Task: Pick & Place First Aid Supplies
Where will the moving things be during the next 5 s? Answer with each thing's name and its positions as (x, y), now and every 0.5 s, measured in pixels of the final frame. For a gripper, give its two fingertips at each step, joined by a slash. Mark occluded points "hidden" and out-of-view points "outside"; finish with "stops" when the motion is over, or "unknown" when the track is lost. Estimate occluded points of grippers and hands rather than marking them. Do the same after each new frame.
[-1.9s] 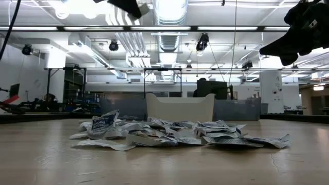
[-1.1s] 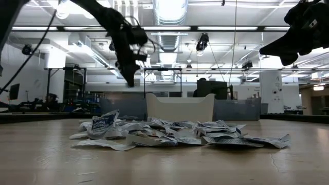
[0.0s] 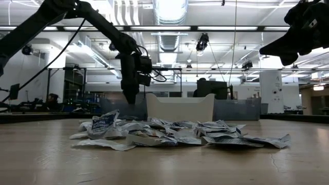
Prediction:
small pale packet: (132, 109) (130, 116) stops
robot's left gripper: (133, 108)/(133, 108) (132, 113)/(132, 113) (132, 113)/(132, 113) (128, 104)/(128, 105) (130, 70)/(132, 69) (139, 23)/(141, 16) (149, 35)/(149, 23) (123, 102)/(119, 100) (123, 108)/(120, 108) (111, 132)/(107, 133) (103, 154)/(99, 157)
robot's right gripper: (260, 53)/(260, 53) (260, 53)/(260, 53) (260, 53)/(260, 53) (260, 53)/(260, 53) (261, 54)/(261, 55) (261, 56)/(261, 56) (262, 57)/(262, 58) (262, 57)/(262, 58) (264, 63)/(263, 63) stops

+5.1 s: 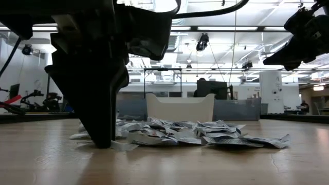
flat white bandage packet: (106, 145) (44, 133) (96, 46) (151, 33) (134, 77) (126, 101) (125, 110) hidden hidden hidden hidden
robot's left gripper: (102, 154)/(100, 156) (65, 141)/(64, 141) (154, 23)/(154, 22) (154, 35)/(154, 35) (132, 77)/(132, 77) (125, 100)/(125, 100) (125, 104)/(125, 105) (125, 97)/(126, 98) (135, 67)/(137, 65) (136, 60)/(138, 53) (127, 83)/(126, 77)

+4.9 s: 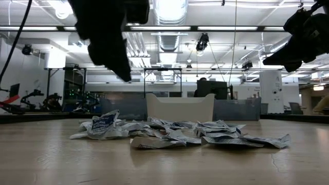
blue antiseptic wipe packet: (103, 125) (103, 125) (103, 125) (94, 129) (93, 132) (95, 134) (99, 134) stops
white wipe packet: (112, 127) (112, 127) (112, 127) (106, 128) (100, 128) (98, 127) (100, 126) (111, 104) (140, 69) (169, 45) (175, 75)
robot's left gripper: (132, 74)/(132, 66) (116, 97)/(115, 92) (115, 111)/(113, 109) (111, 123)/(109, 122) (110, 129)/(108, 128) (115, 128)/(115, 127) (116, 127)/(116, 127) (124, 101)/(124, 101) (179, 31)/(179, 31) (167, 38)/(167, 38) (176, 65)/(176, 65)

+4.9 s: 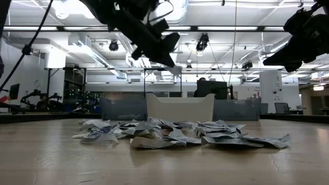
white wipe packet: (173, 70) (181, 95) hidden hidden hidden hidden hidden hidden hidden hidden hidden
robot's left gripper: (174, 62)/(174, 62) (184, 88)/(184, 88) (185, 104)/(185, 104) (183, 92)/(184, 94) (137, 78)/(141, 76) (113, 98)/(112, 97) (87, 108)/(87, 107) (96, 114)/(95, 113) (92, 120)/(90, 121) (91, 126)/(88, 127) (89, 128)/(89, 128)

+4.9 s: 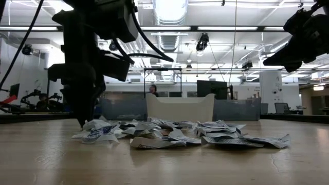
white wipe packet: (96, 123) (96, 103) (156, 54) (173, 71) hidden hidden hidden hidden hidden hidden hidden
robot's left gripper: (91, 128)/(89, 128) (80, 115)/(80, 115) (169, 42)/(169, 42) (174, 68)/(174, 68) (177, 105)/(177, 105) (180, 106)/(180, 107) (158, 81)/(159, 81) (143, 77)/(146, 75) (113, 97)/(119, 95) (93, 115)/(98, 114) (92, 125)/(97, 125)

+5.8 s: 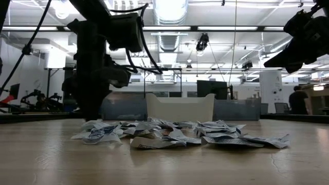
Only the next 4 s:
white and blue wipe packet: (95, 127) (97, 103) (150, 76) (181, 71) (179, 101) hidden hidden hidden hidden
robot's left gripper: (96, 125)/(96, 125) (98, 99)/(98, 99) (169, 48)/(169, 48) (173, 75)/(173, 75) (175, 100)/(175, 100) (173, 108)/(173, 108) (171, 90)/(176, 89) (178, 71)/(179, 70) (191, 86)/(189, 88)

